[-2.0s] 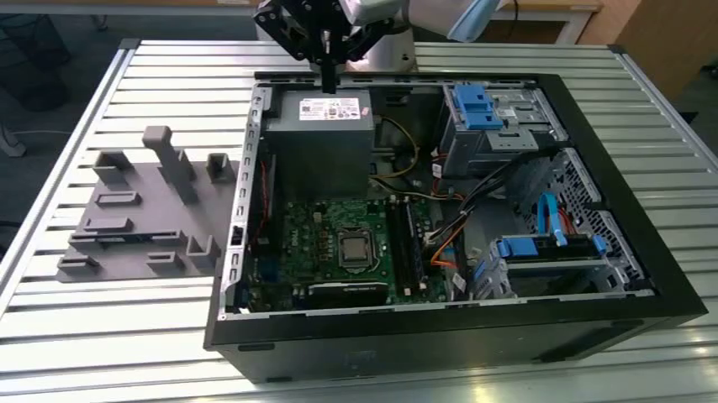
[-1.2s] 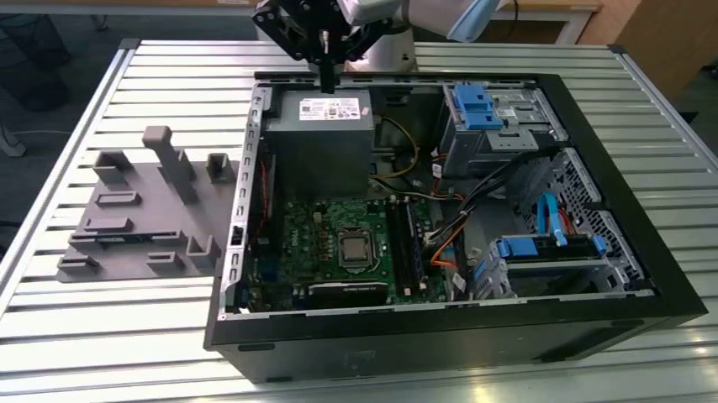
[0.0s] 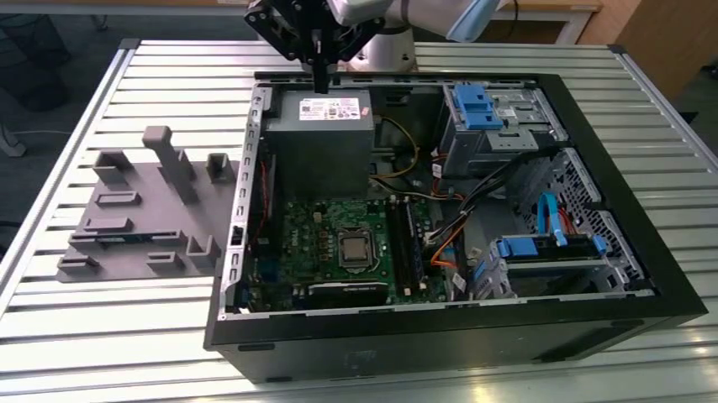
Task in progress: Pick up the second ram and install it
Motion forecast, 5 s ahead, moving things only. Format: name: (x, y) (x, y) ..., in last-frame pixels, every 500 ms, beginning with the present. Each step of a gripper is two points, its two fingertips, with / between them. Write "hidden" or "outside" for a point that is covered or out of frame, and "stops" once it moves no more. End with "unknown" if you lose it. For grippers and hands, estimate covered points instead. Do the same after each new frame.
gripper: (321, 90)/(320, 90) (319, 90)/(318, 90) (316, 90)/(316, 90) (314, 91)/(314, 91) (312, 91)/(312, 91) (310, 91)/(310, 91) (308, 91)/(307, 91) (306, 91)/(305, 91) stops

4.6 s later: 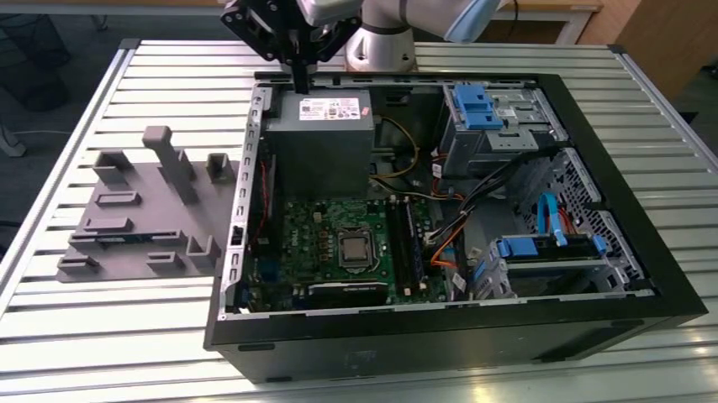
gripper: (302, 91)/(302, 91) (300, 91)/(300, 91) (299, 91)/(298, 91) (297, 91)/(296, 91) (295, 91)/(294, 91) (292, 92)/(292, 92) (290, 92)/(290, 92) (287, 92)/(287, 92) (284, 92)/(284, 92) (281, 92)/(280, 92) (277, 92)/(277, 92)

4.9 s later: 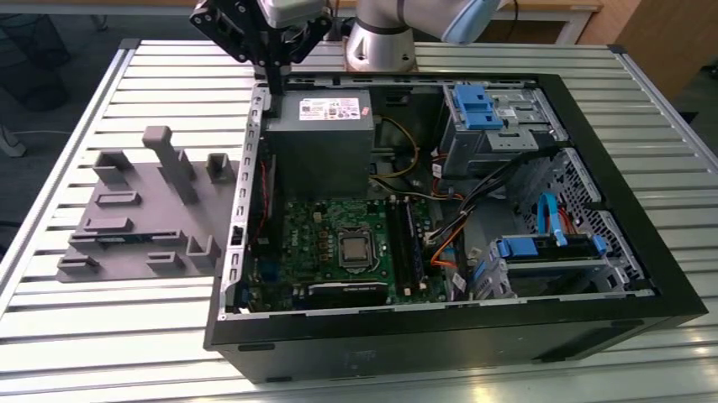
gripper: (278, 92)/(277, 92) (276, 93)/(275, 93) (274, 93)/(273, 93) (270, 94)/(269, 94) (261, 94)/(260, 94) (253, 94)/(253, 94) (247, 94)/(247, 94) (242, 95)/(241, 95) (235, 96)/(234, 96) (228, 97)/(228, 97) (223, 98)/(223, 98)

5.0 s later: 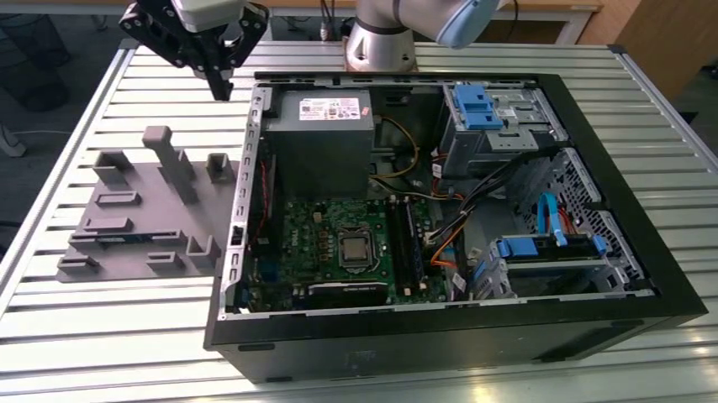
gripper: (223, 98)/(223, 98) (221, 98)/(221, 98) (217, 98)/(216, 98) (209, 98)/(208, 98) (202, 98)/(201, 98) (195, 100)/(194, 100) (188, 102)/(187, 102) (181, 103)/(180, 103) (176, 103)/(175, 103) (171, 103)/(170, 103) (164, 103)/(164, 103)

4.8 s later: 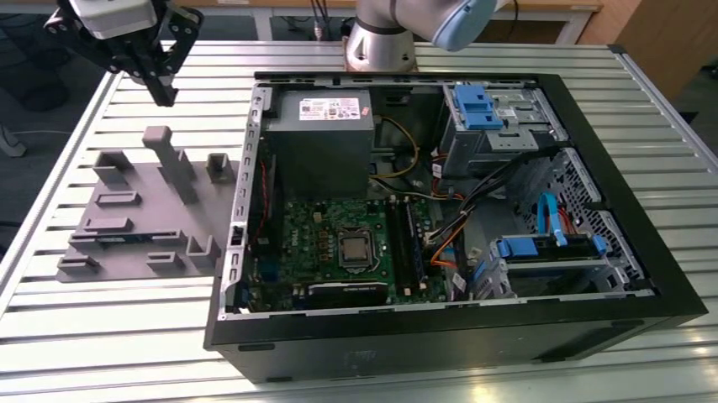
gripper: (167, 103)/(166, 103) (160, 103)/(159, 103) (151, 104)/(151, 104) (142, 104)/(142, 104) (133, 104)/(132, 104) (122, 107)/(122, 107) (109, 111)/(109, 111) (97, 113)/(96, 113) (87, 116)/(86, 116) (76, 119)/(76, 119) (61, 122)/(61, 122)

